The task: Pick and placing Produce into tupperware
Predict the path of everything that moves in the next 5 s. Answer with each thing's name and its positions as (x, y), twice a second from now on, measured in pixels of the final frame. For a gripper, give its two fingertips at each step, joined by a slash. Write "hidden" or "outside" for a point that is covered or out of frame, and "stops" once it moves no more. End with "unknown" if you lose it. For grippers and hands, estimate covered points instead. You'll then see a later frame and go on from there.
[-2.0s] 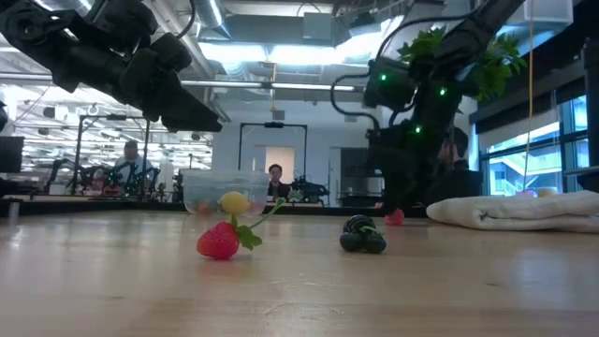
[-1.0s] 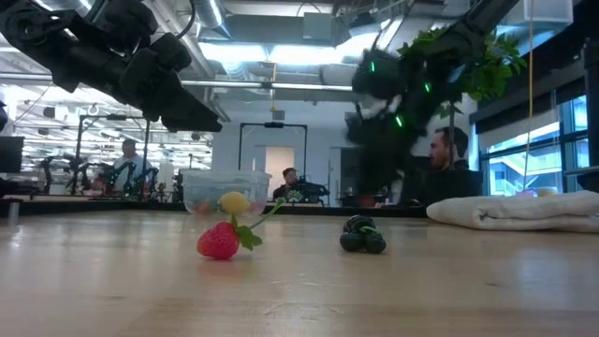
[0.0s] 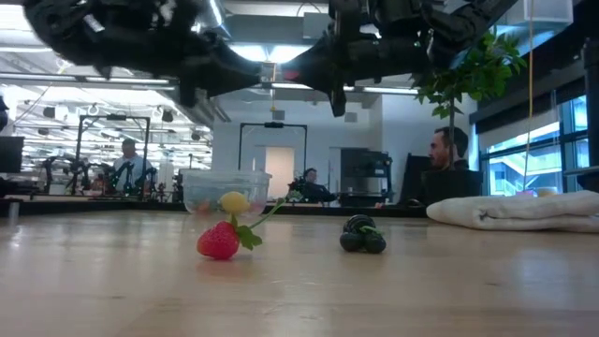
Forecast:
small pink-red berry: (292, 73) (292, 74) (292, 73) hidden hidden hidden hidden hidden (207, 194) (200, 196) (197, 197)
robot's left gripper: (263, 70)/(262, 81) (294, 70)/(294, 82) (295, 61)/(296, 73) (295, 64)/(296, 72) (295, 65)/(296, 71) (292, 70)/(293, 75) (256, 118)/(260, 122) (227, 148)/(231, 148) (213, 188)/(218, 189) (215, 185)/(221, 186) (239, 151)/(249, 148)
robot's right gripper: (284, 66)/(285, 74) (284, 71)/(285, 78) (283, 68)/(284, 76) (282, 63)/(282, 71) (282, 63)/(283, 73) (286, 68)/(289, 93) (316, 121)/(323, 142) (318, 122)/(324, 143) stops

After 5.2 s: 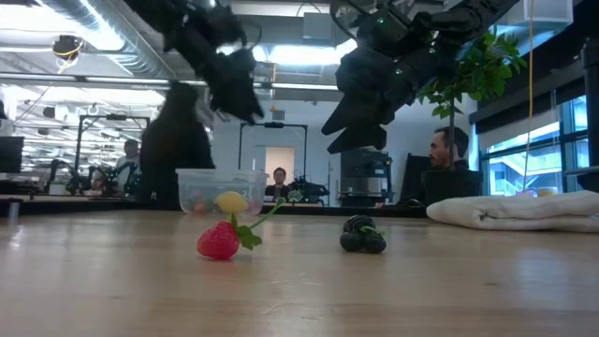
dark round plum: (359, 229) (359, 229) (359, 229) (359, 229) (352, 229) (318, 227) (284, 225) (252, 222) stops
robot's left gripper: (256, 124)/(263, 117) (282, 59)/(277, 45) (253, 81)/(237, 65) (229, 86)/(203, 67) (227, 88)/(200, 69) (225, 93)/(198, 75) (225, 93)/(198, 75) (222, 91)/(192, 72) (220, 115)/(200, 92) (221, 120)/(206, 98) (248, 168)/(239, 160)
robot's right gripper: (326, 132)/(331, 150) (332, 122)/(327, 141) (353, 100)/(334, 124) (349, 160)/(338, 173) (363, 197)/(352, 206) (368, 237)/(358, 237) (346, 223)/(337, 222) (287, 171)/(285, 170) (277, 160)/(277, 162) (347, 223)/(344, 220) (382, 199)/(375, 200)

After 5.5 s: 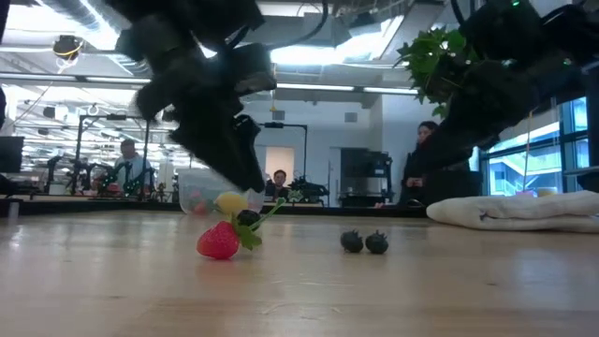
dark round plum: (248, 222) (261, 222) (250, 221) hidden hidden hidden (233, 222) (230, 182) (227, 141) (224, 160) (220, 179)
robot's left gripper: (262, 190)/(248, 189) (269, 169)/(275, 167) (264, 217)/(274, 220) (239, 226)/(247, 234) (231, 228)/(237, 236) (223, 233)/(224, 240) (222, 234)/(222, 240) (244, 161)/(249, 159) (226, 150)/(233, 150) (214, 189)/(221, 190) (214, 188)/(222, 189)
robot's right gripper: (414, 159)/(408, 171) (411, 157)/(406, 167) (412, 159)/(406, 167) (412, 159)/(406, 167) (412, 159)/(406, 167) (412, 159)/(406, 167) (412, 159)/(406, 168) (405, 148)/(402, 161) (402, 143)/(399, 158) stops

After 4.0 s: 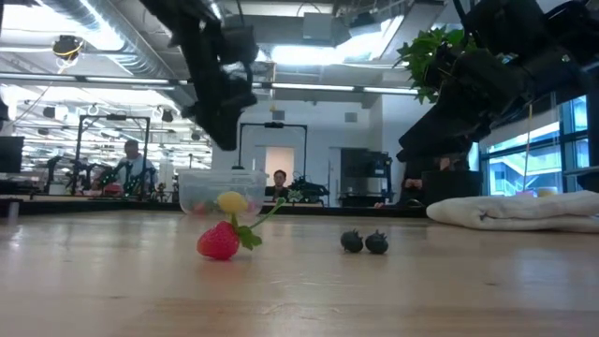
dark round plum: (227, 141) (224, 160) (220, 179) (216, 198) (216, 198) (216, 198) (216, 198) (216, 198) hidden hidden hidden
red strawberry with green stem: (223, 240) (223, 240) (223, 240) (223, 240) (223, 240) (223, 240) (223, 240) (223, 240) (223, 240) (222, 237) (231, 182)
robot's left gripper: (226, 150)/(233, 150) (214, 189)/(221, 190) (214, 188)/(222, 189) (265, 119)/(273, 117) (275, 74)/(271, 63) (234, 102)/(189, 68) (231, 174)/(177, 154) (245, 187)/(199, 183) (253, 247)/(213, 265) (237, 260)/(210, 274) (246, 191)/(243, 188)

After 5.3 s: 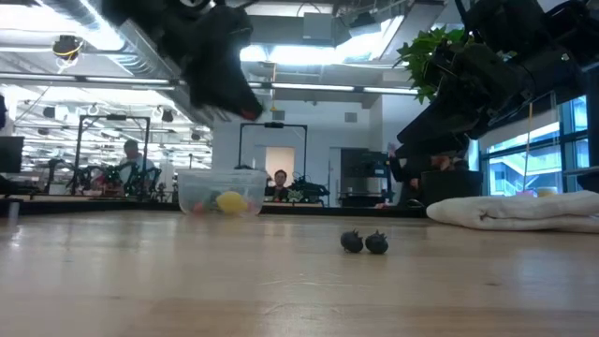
red strawberry with green stem: (248, 110) (223, 122) (213, 173) (209, 195) (208, 200) stops
robot's left gripper: (257, 120)/(260, 115) (225, 129)/(230, 128) (216, 185)/(221, 185) (216, 187)/(224, 188) (241, 132)/(248, 131) (192, 68)/(184, 49) (109, 99)/(93, 82) outside outside outside outside
robot's right gripper: (400, 139)/(397, 154) (398, 139)/(396, 153) (395, 142)/(394, 156) (394, 143)/(394, 156) (395, 143)/(395, 157) (397, 146)/(396, 159) (394, 142)/(394, 156) (393, 140)/(393, 154) (383, 118)/(383, 136) stops

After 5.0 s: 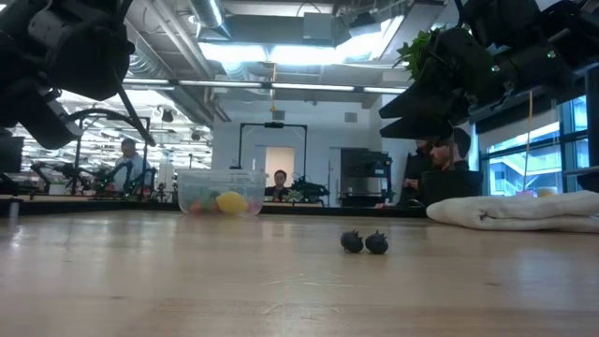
robot's left gripper: outside outside outside outside outside outside outside outside outside (84, 222)/(78, 220) (221, 188)/(220, 187)
robot's right gripper: (381, 114)/(382, 133) (381, 114)/(382, 133) (381, 113)/(382, 132) (378, 106)/(379, 126) (378, 104)/(379, 125) (375, 94)/(375, 116) (374, 93)/(375, 117) stops

